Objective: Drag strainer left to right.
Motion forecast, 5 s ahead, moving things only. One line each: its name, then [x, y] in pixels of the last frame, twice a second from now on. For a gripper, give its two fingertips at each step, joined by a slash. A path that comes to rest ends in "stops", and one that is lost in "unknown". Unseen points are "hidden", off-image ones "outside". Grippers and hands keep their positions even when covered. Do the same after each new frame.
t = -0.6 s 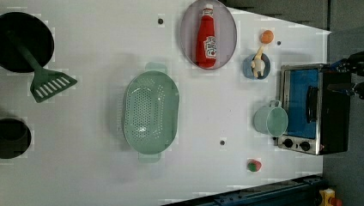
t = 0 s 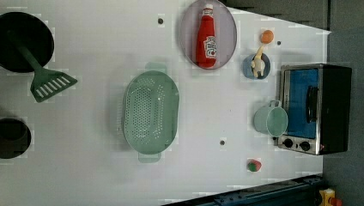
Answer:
green oval strainer: [151, 113] [151, 113] [151, 113] [151, 113] [153, 114] [159, 116] [166, 119] [178, 118] [195, 116] [207, 113] [222, 110]
black robot gripper: outside outside outside [154, 118]/[166, 147] [158, 108]/[166, 134] [163, 108]/[170, 134] [168, 108]/[175, 134] [181, 104]/[186, 129] [196, 101]/[199, 125] [209, 99]/[211, 123] [224, 96]/[225, 119]

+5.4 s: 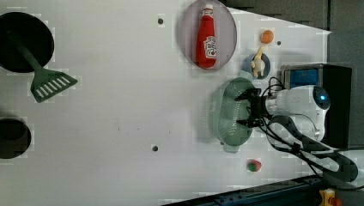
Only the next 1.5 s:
green oval strainer: [235, 112] [244, 112] [248, 113] [248, 113]
black robot gripper: [234, 100]/[236, 122] [242, 100]/[245, 122] [248, 100]/[253, 122] [250, 101]/[259, 123]

